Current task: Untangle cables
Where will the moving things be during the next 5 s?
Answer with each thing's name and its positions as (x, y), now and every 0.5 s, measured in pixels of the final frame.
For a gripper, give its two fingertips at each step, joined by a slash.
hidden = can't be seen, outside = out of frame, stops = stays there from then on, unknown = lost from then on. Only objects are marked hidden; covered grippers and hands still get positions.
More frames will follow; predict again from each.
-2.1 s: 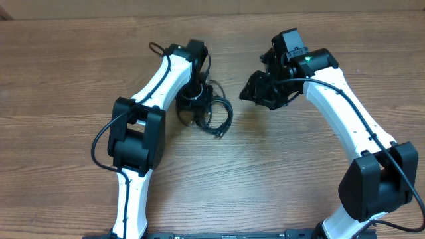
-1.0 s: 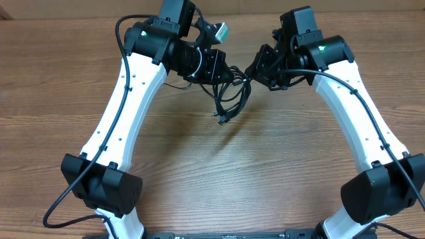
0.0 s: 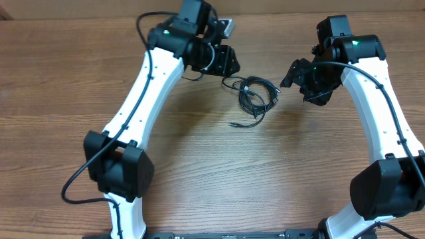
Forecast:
black cable bundle: (256, 98) (256, 98) (251, 100) (234, 109) (234, 108) (237, 113) (230, 105) (231, 104) (216, 107) (204, 112) (204, 112)
robot's left gripper: (228, 68)/(238, 68) (246, 98)/(257, 97) (245, 109)/(251, 108) (207, 94)/(207, 94) (210, 105)/(218, 104) (223, 112)/(223, 112) (226, 98)/(226, 98) (231, 95)/(231, 95) (224, 82)/(224, 82) (185, 89)/(208, 85) (186, 102)/(198, 97)
robot's right gripper: (283, 86)/(303, 98) (283, 88)/(304, 100) (281, 89)/(306, 100) (268, 86)/(294, 93) (266, 87)/(292, 95) (254, 93)/(278, 98) (232, 89)/(244, 95) (240, 91)/(249, 97) (239, 110)/(248, 113) (245, 110)/(264, 115) (245, 111)/(264, 115)

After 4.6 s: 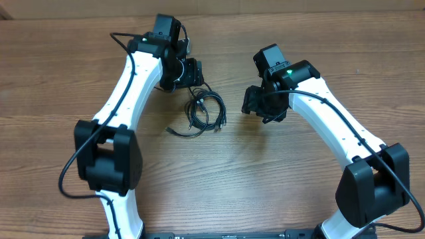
black cable bundle: (204, 112) (204, 112) (210, 93) (212, 87) (213, 90) (216, 91) (226, 101) (244, 105) (250, 105) (253, 100) (256, 102)
robot's left gripper: (184, 84)/(203, 81) (189, 101)/(199, 96) (206, 87)/(206, 87) (213, 79)/(213, 79) (217, 78)/(217, 78) (224, 50)/(224, 50) (179, 68)/(184, 65) (200, 83)/(224, 80) (226, 83)/(235, 104) (232, 95)/(232, 95) (160, 53)/(162, 53)
robot's right gripper: (245, 110)/(264, 115) (245, 111)/(264, 115) (227, 110)/(241, 112) (232, 80)/(244, 89) (219, 77)/(229, 89) (220, 80)/(225, 86) (256, 118)/(256, 118) (251, 95)/(251, 95) (254, 96)/(254, 96) (257, 96)/(257, 96) (268, 86)/(268, 86)

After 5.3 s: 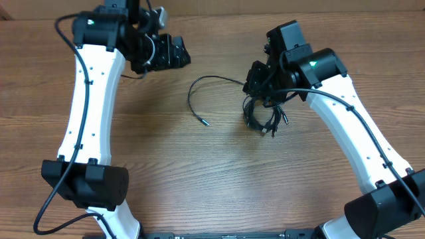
black cable bundle: (256, 112) (258, 110) (257, 110) (253, 110) (243, 115) (236, 120) (233, 123) (231, 126) stops
robot's left gripper: (165, 67)/(191, 62) (218, 88)/(237, 85) (241, 121)/(254, 119) (243, 113)/(244, 113) (228, 104)/(228, 104) (229, 103)/(229, 103) (236, 104)/(236, 104) (213, 126)/(224, 125) (209, 120)/(217, 119) (212, 116)/(220, 115) (211, 121)/(218, 122)
robot's right gripper: (247, 90)/(247, 90) (275, 82)/(284, 89) (280, 91)/(287, 95) (280, 91)/(287, 96) (255, 86)/(261, 89) (237, 94)/(243, 98) (237, 97)/(243, 101) (240, 109)/(247, 114) stops

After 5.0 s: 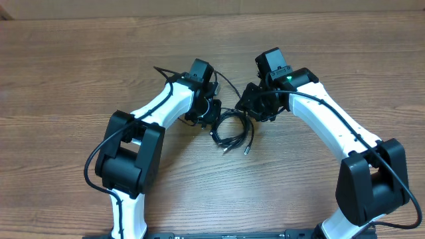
robot's left gripper: (211, 120)/(218, 121) (206, 138)/(215, 137) (208, 137)/(213, 137) (217, 119)/(217, 119) (222, 120)/(223, 120) (225, 120)/(225, 120) (224, 122)/(224, 122) (223, 120)/(223, 120) (218, 120)/(218, 120) (220, 122)/(220, 122) (225, 122)/(226, 122)
robot's right gripper: (238, 108)/(247, 113) (237, 107)/(246, 113) (232, 110)/(242, 115) (225, 110)/(235, 114) (230, 111)/(239, 116) (229, 114)/(236, 118) (228, 121)/(235, 124) (221, 120)/(228, 123) (214, 121)/(215, 121) (251, 96)/(251, 96) (255, 89)/(262, 92)

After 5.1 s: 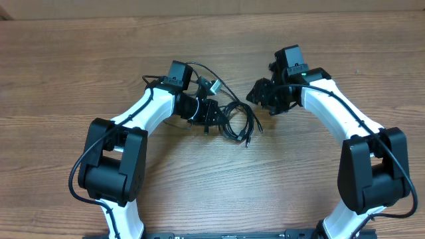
black cable bundle: (236, 119) (235, 102) (227, 116) (218, 119) (214, 122) (226, 110) (236, 100) (242, 101) (247, 103) (242, 101) (222, 94)
robot's left gripper: (226, 122)/(227, 122) (234, 96)/(234, 96) (231, 103)/(231, 103) (222, 110)/(222, 110) (213, 106)/(215, 104) (206, 91)/(207, 91) (240, 98)/(244, 101) (247, 113)/(249, 113) (227, 111)/(234, 109) (247, 106)/(252, 108) (252, 101)/(252, 101)
robot's right gripper: (249, 98)/(262, 103) (241, 108)/(255, 112) (234, 125)/(248, 116) (215, 136)/(226, 122) (216, 127)/(217, 127) (237, 85)/(237, 85) (237, 88)/(237, 89) (237, 90)/(237, 90) (250, 88)/(250, 88) (248, 89)/(248, 89) (243, 86)/(261, 95)

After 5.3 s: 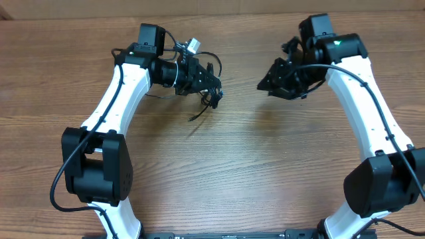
black cable bundle: (211, 90) (212, 91) (214, 92) (220, 97) (225, 101) (230, 104) (233, 99) (227, 93) (214, 93) (213, 108) (212, 119)
robot's left gripper: (219, 82)/(219, 82) (222, 82)/(222, 81) (224, 81)/(224, 81) (229, 78)/(230, 74) (228, 80)/(228, 80) (236, 85)/(236, 84) (199, 65)/(200, 55) (235, 89)/(240, 88) (199, 93)/(200, 93) (215, 106)/(215, 106) (216, 105)/(216, 105)
robot's right gripper: (258, 88)/(266, 92) (229, 89)/(234, 90) (226, 90)/(230, 92) (214, 104)/(215, 104) (237, 92)/(251, 94) (233, 96)/(237, 96) (244, 89)/(244, 89) (241, 90)/(241, 90) (241, 90)/(267, 95) (222, 98)/(240, 90) (228, 92)/(240, 86)

